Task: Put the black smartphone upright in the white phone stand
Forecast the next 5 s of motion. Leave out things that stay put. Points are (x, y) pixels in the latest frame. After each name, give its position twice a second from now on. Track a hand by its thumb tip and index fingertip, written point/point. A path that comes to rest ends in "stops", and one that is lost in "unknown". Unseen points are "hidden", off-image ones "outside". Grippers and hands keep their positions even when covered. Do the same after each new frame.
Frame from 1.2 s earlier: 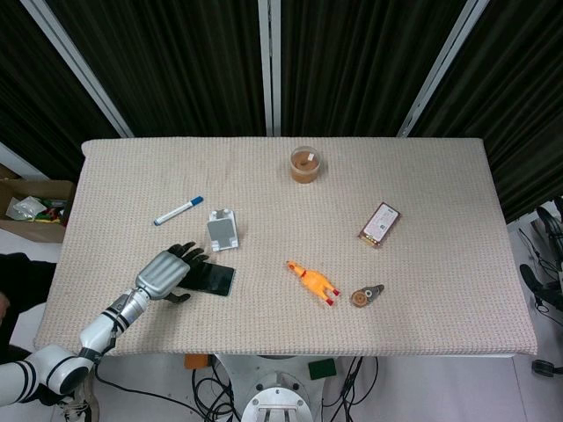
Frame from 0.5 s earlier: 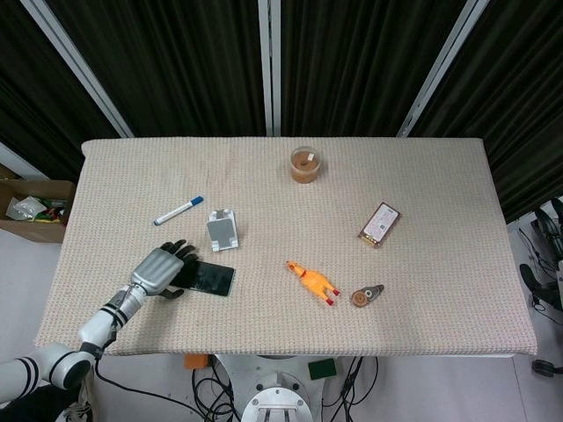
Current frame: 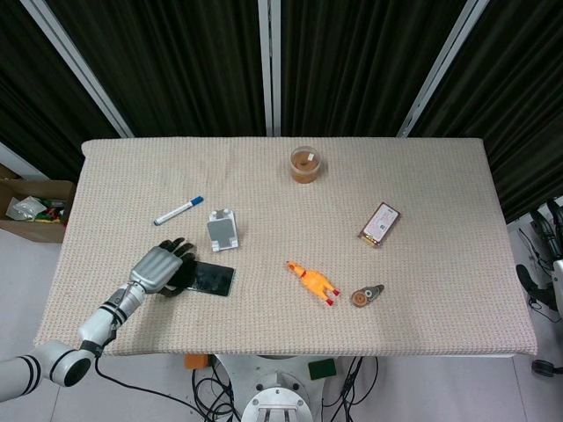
black smartphone: (204, 277) (201, 278) (201, 278) (191, 260) (192, 230) (221, 223) (223, 221) (223, 221) (221, 222) (216, 223) (216, 223)
left robot hand: (181, 289)/(183, 239) (175, 285)/(182, 239) (173, 284)/(177, 244) (162, 264)/(164, 225) (167, 224)/(169, 199) (200, 210)/(206, 201) (201, 210)/(206, 198) (200, 208)/(202, 196) (197, 209)/(199, 197) stops

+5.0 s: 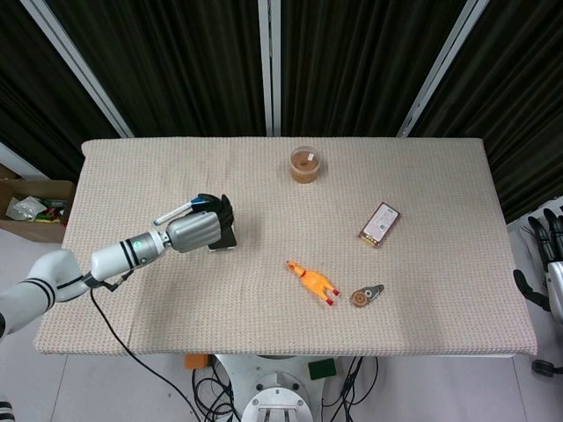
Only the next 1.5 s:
left robot hand: (194, 210)/(198, 196) (194, 207)/(216, 186) (192, 204)/(223, 184) (155, 255)/(144, 187)
right robot hand: (516, 272)/(530, 218) (516, 271)/(531, 217) (521, 271)/(537, 218) (530, 288)/(544, 237)

